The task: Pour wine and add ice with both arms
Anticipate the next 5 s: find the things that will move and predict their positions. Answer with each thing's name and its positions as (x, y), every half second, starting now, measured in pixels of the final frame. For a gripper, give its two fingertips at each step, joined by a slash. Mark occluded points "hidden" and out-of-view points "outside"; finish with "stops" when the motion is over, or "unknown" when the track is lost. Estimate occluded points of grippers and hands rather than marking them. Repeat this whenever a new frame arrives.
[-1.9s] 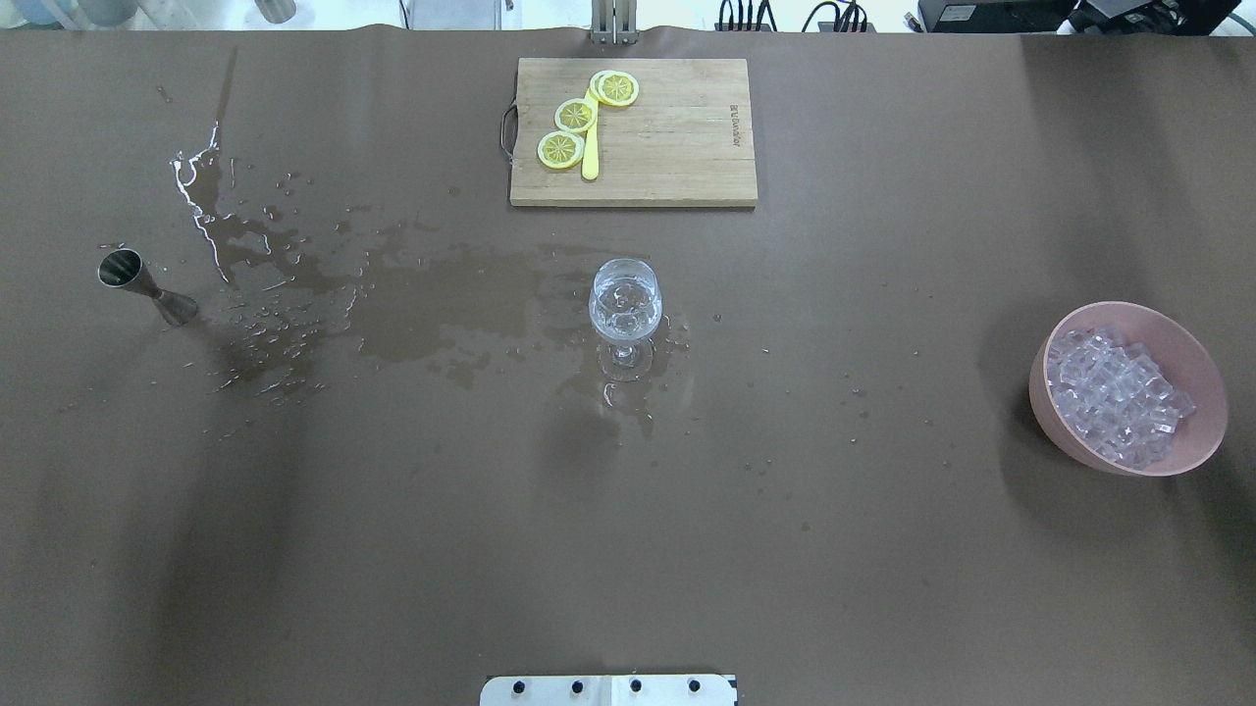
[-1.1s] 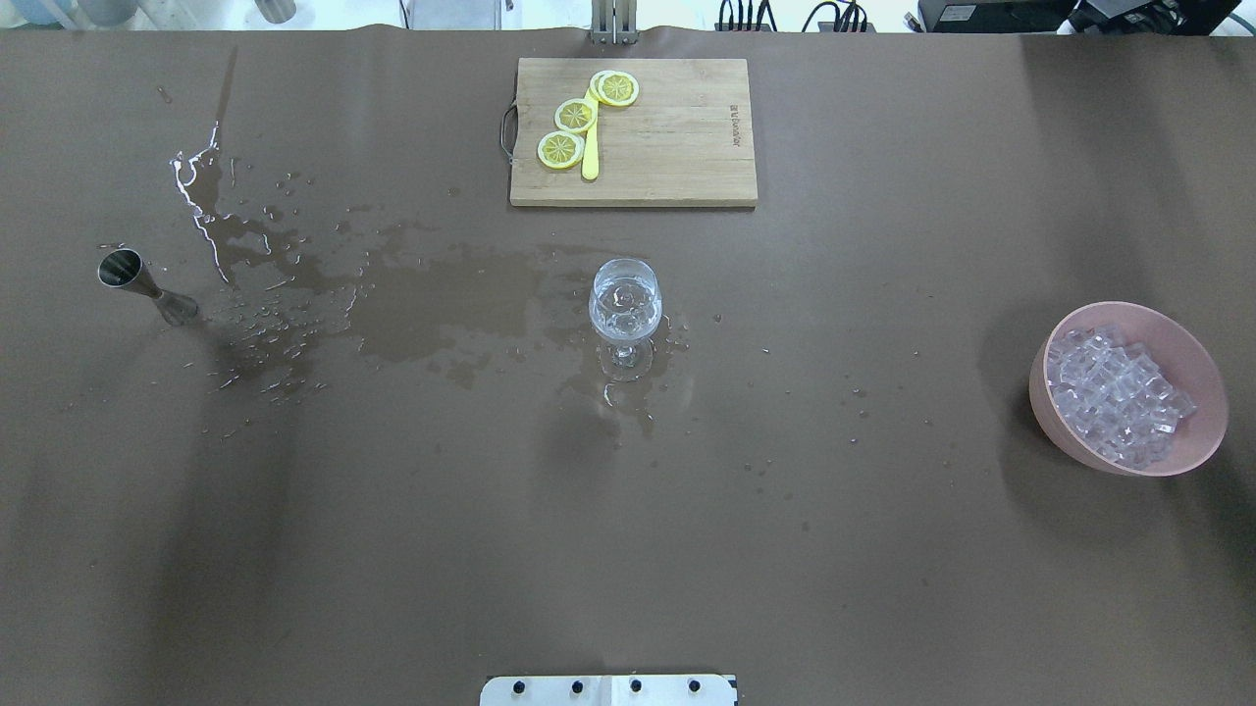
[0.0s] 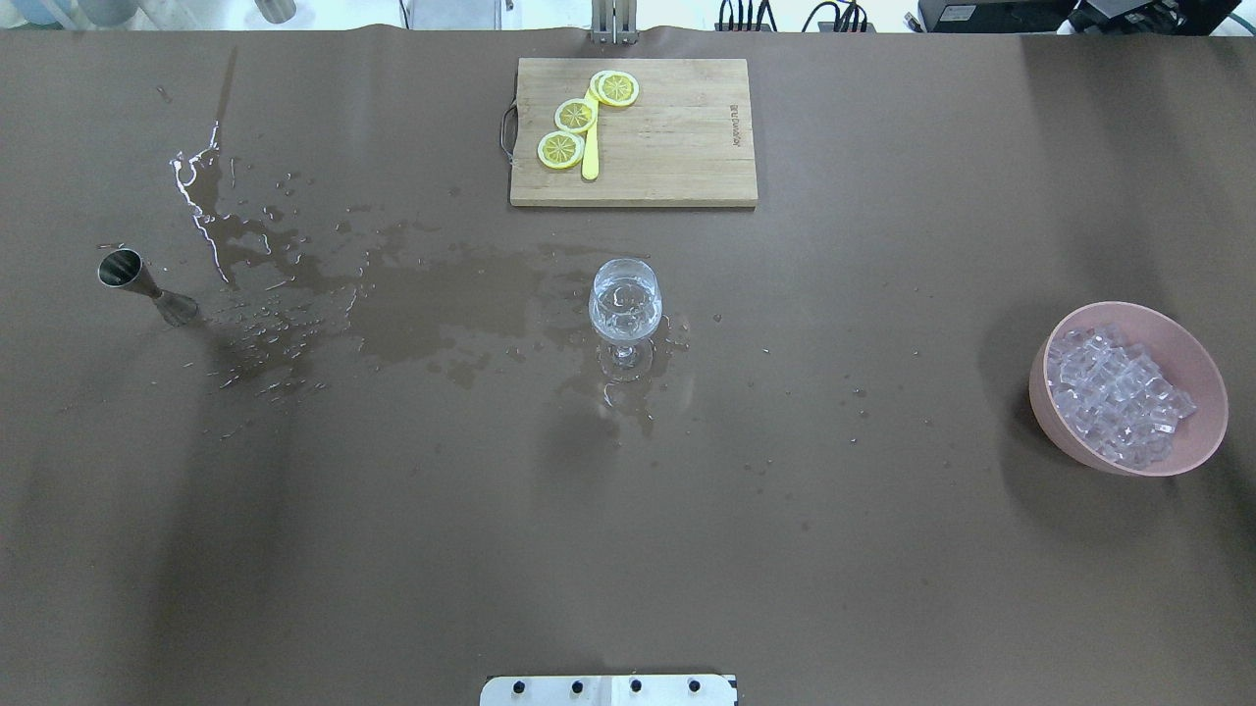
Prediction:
robot's left gripper: outside outside outside outside outside outside/(9, 271) (8, 276)/(64, 304) (52, 295)/(107, 319) (88, 301)/(146, 322) (126, 303)/(188, 319) (131, 295)/(195, 308)
robot's right gripper: outside outside outside outside outside outside outside (1250, 269)/outside (1245, 273)/outside stops

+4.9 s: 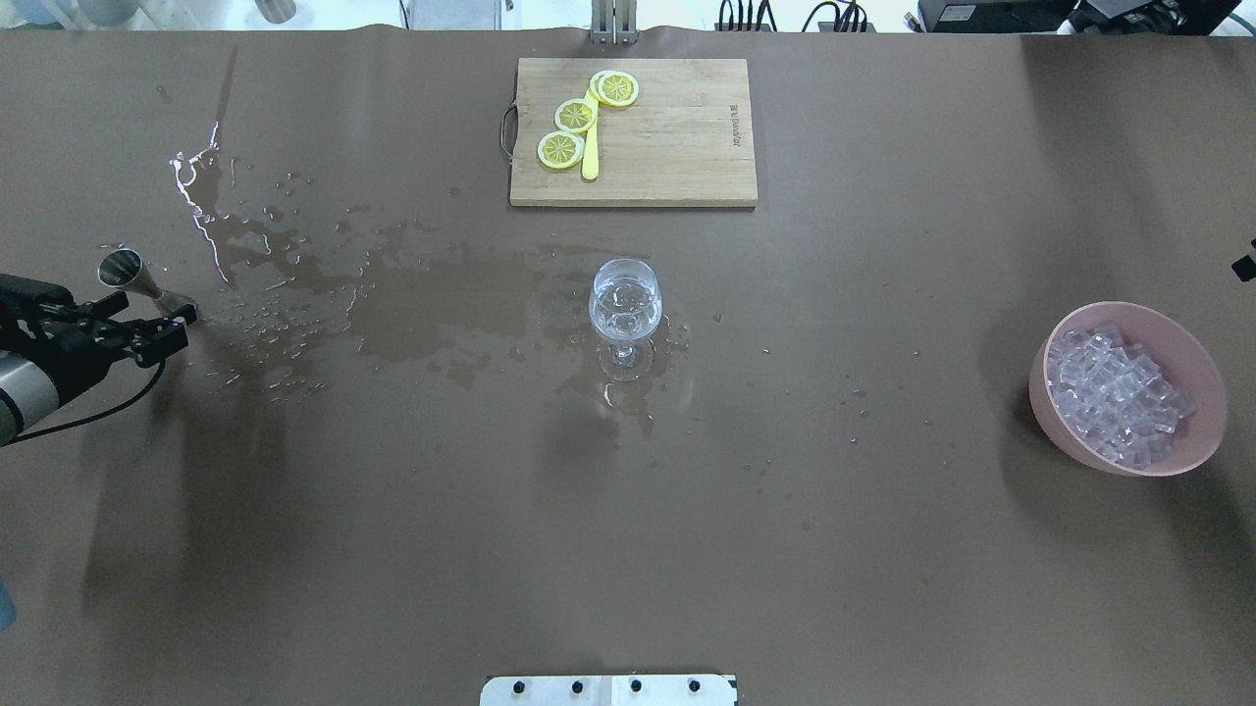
steel jigger: (149, 288) (149, 288) (150, 289) (161, 297) (209, 283) (286, 253) (349, 226) (365, 209) (381, 192) (438, 211) (508, 242)
robot's left gripper: (132, 297)/(195, 310) (131, 278)/(197, 289) (146, 275)/(199, 283) (181, 288)/(196, 291) (242, 264)/(256, 267) (316, 228)/(329, 232) (383, 214)/(396, 222) (403, 194)/(416, 202) (412, 180)/(425, 190) (471, 194)/(486, 206) (517, 206)/(531, 220)

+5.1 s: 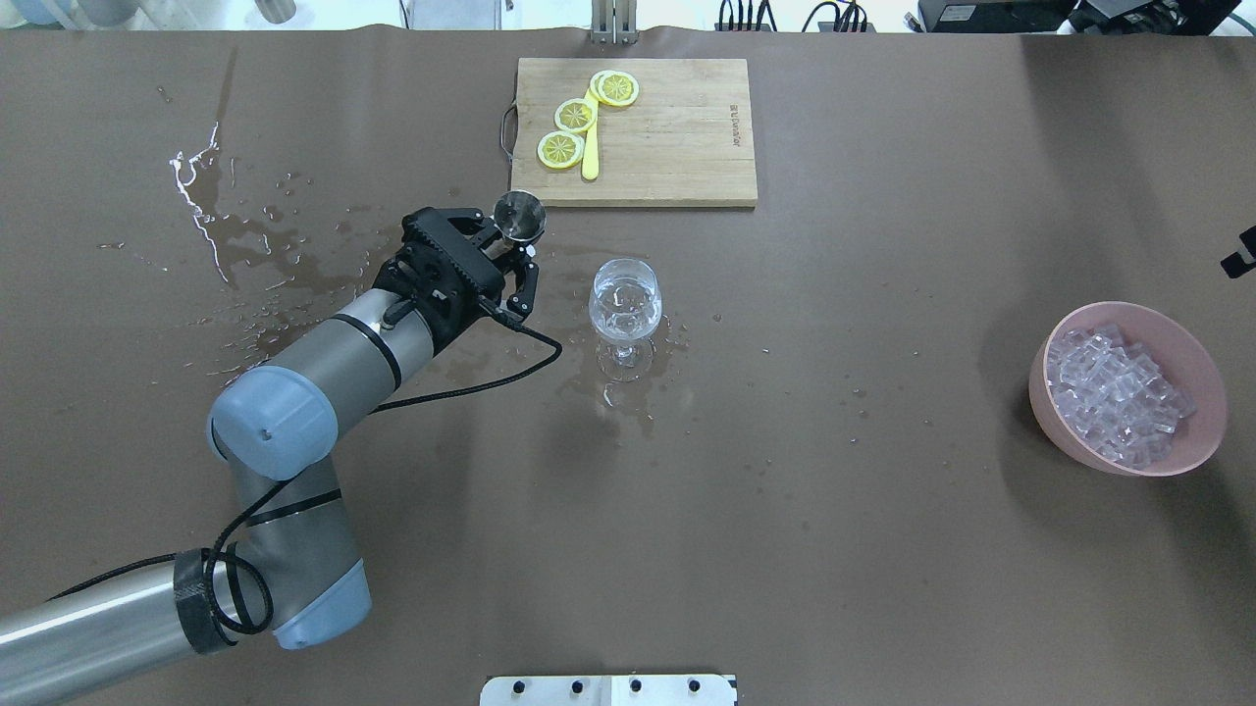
steel jigger: (520, 247) (550, 260) (552, 270) (559, 263) (561, 251) (564, 240) (563, 232) (565, 223) (567, 220) (564, 215) (560, 211)
robot's left gripper: (524, 210)/(538, 225) (551, 215)/(565, 231) (570, 235)/(581, 251) (576, 231)/(585, 248) (577, 220)/(585, 237) (579, 204)/(585, 221) (571, 198)/(575, 215) (570, 190)/(573, 206) (569, 183)/(571, 200) (567, 175)/(567, 191) (564, 175)/(563, 191)

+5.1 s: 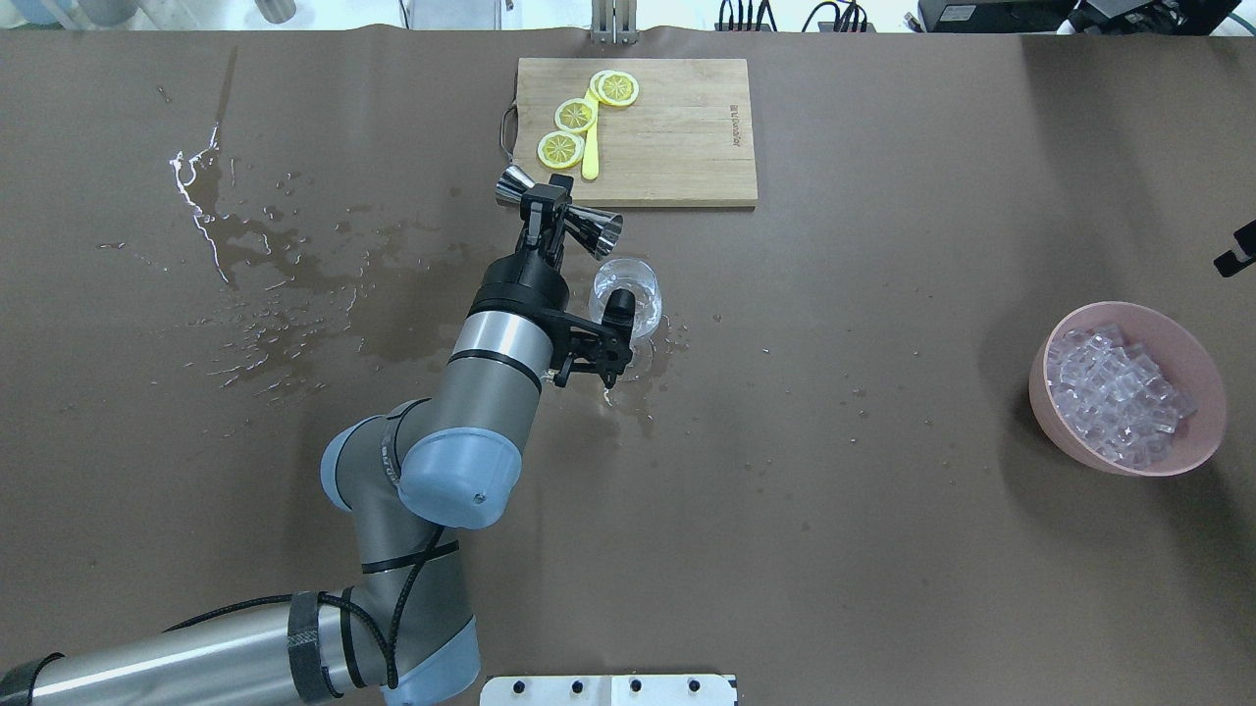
steel jigger: (559, 210) (553, 192) (504, 171) (351, 144) (194, 154) (101, 179) (74, 191) (79, 203) (82, 211) (86, 215) (95, 219)
robot's left gripper: (565, 174)/(564, 190) (556, 140)/(561, 157) (489, 120)/(505, 135) (349, 104)/(368, 112) (210, 134)/(229, 136) (107, 162)/(124, 161) (82, 179)/(99, 176) (96, 194)/(112, 192) (94, 204)/(110, 201) (92, 208)/(112, 205) (71, 219)/(131, 210)
robot's right gripper: (1223, 269)/outside (1223, 268)/outside (1221, 263)/outside (1215, 244)/outside (1206, 212)/outside (1202, 191)/outside stops

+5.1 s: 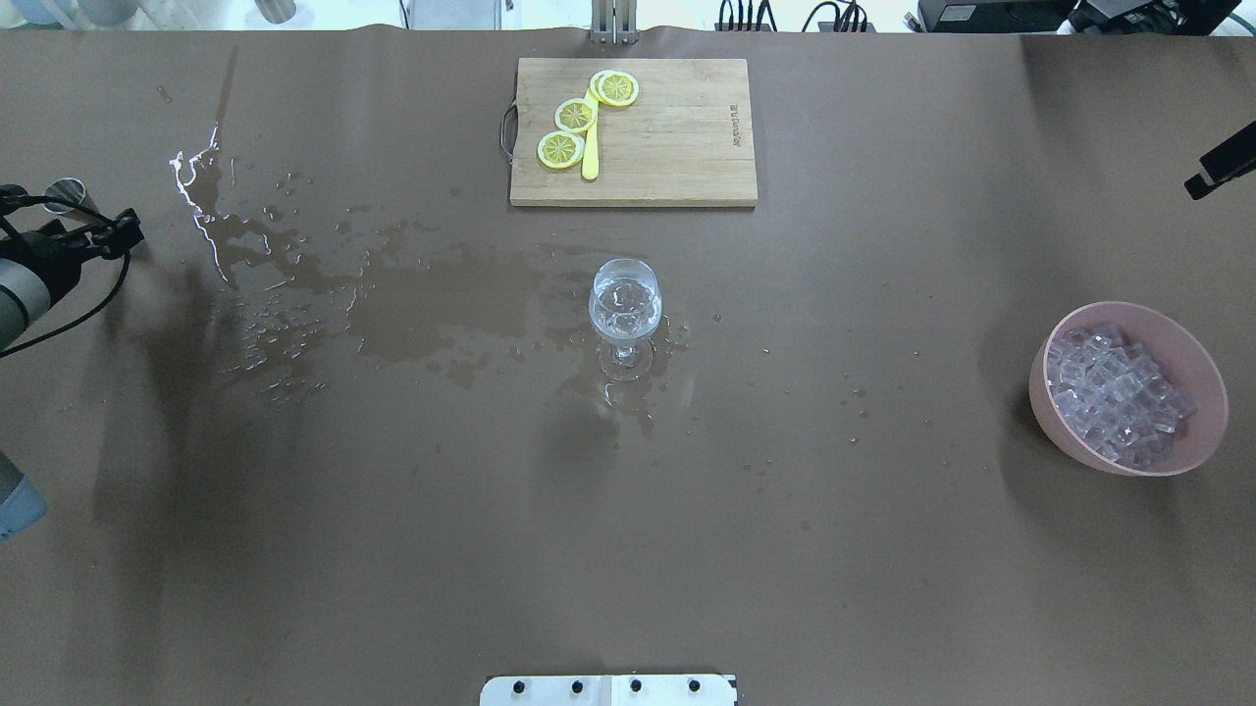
clear ice cube: (1115, 408) (1115, 408) (1115, 408) (1115, 408) (1115, 408) (1115, 408) (1115, 408) (1115, 408) (1115, 408) (1116, 409) (1075, 397)
robot's left gripper: (68, 223)/(134, 214) (52, 238)/(118, 230) outside/(30, 237) outside outside outside outside stops
robot's right gripper: (1194, 191)/outside (1193, 189)/outside (1193, 189)/outside (1193, 188)/outside (1192, 188)/outside (1188, 202)/outside (1148, 288)/(1217, 270) (1132, 387)/(1189, 361) (1104, 411)/(1150, 384) (1103, 410)/(1139, 388) (1112, 400)/(1128, 390)

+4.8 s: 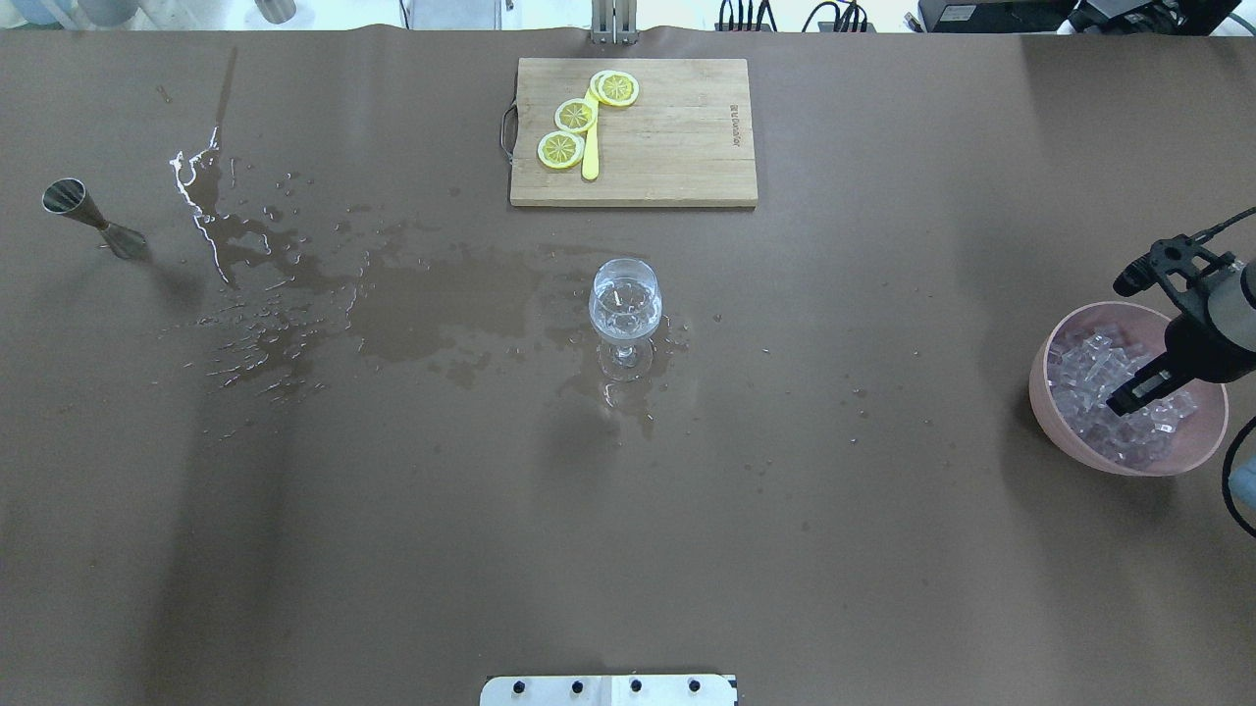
clear ice cube: (1117, 410) (1008, 377) (899, 345) (754, 320) (652, 283) (634, 278) (626, 305) stops
robot's right gripper: (1112, 409)/(1134, 395) (1105, 365)/(1121, 355) (976, 322)/(995, 316) (742, 317)/(765, 314) (629, 278)/(655, 279) (611, 273)/(649, 275) (621, 273)/(693, 276) (844, 254)/(914, 250) (1155, 238)/(1228, 222) outside outside

